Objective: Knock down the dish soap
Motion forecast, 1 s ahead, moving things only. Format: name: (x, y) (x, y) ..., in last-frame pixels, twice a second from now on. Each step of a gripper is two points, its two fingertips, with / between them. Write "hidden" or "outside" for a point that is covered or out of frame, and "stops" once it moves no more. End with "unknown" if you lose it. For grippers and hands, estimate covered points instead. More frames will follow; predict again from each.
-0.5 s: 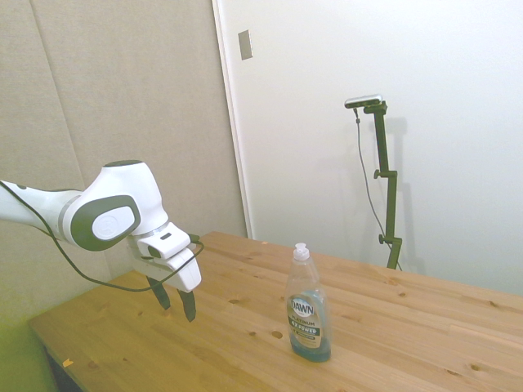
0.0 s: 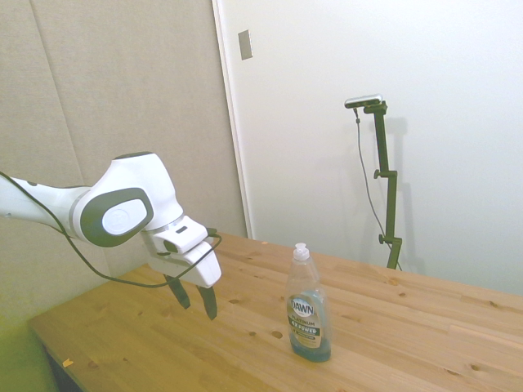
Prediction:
robot gripper: (187, 308)/(212, 318) (240, 314)/(260, 323) (279, 324)/(289, 327)

